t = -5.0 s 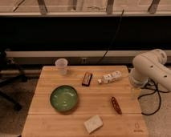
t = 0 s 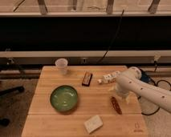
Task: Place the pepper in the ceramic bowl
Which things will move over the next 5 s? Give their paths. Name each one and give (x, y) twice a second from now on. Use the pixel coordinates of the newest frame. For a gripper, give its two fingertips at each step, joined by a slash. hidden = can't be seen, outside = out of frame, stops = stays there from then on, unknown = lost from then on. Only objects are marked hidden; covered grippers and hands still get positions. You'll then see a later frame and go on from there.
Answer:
robot's right gripper: (126, 104)/(110, 93) (125, 105)/(109, 95) (124, 105)/(108, 96) (124, 106)/(107, 97) (124, 106)/(107, 97) (124, 106)/(107, 98) (124, 106)/(107, 98) stops

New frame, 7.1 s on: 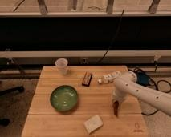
dark red chili pepper: (116, 107) (115, 105) (112, 102) (109, 100) (104, 98) (99, 97) (93, 95) (87, 94) (82, 93) (78, 92) (75, 92)
robot's right gripper: (116, 104)/(115, 104) (115, 103)/(114, 102) (113, 101)/(112, 101) (110, 98)/(108, 98) (104, 96)/(103, 96) (98, 94)/(97, 94) (93, 93)/(92, 93) (89, 92)/(87, 92) (83, 91)/(81, 91) (78, 90)/(77, 91) (75, 90)/(74, 91)

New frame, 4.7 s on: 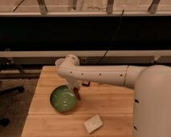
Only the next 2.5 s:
dark red chili pepper: (76, 92) (74, 92) (72, 92) stops
robot's right gripper: (77, 90)/(76, 90) (74, 90)/(73, 91) (72, 90)/(71, 91) (72, 90)/(71, 91) (73, 90)/(69, 91) (73, 89)/(68, 91)

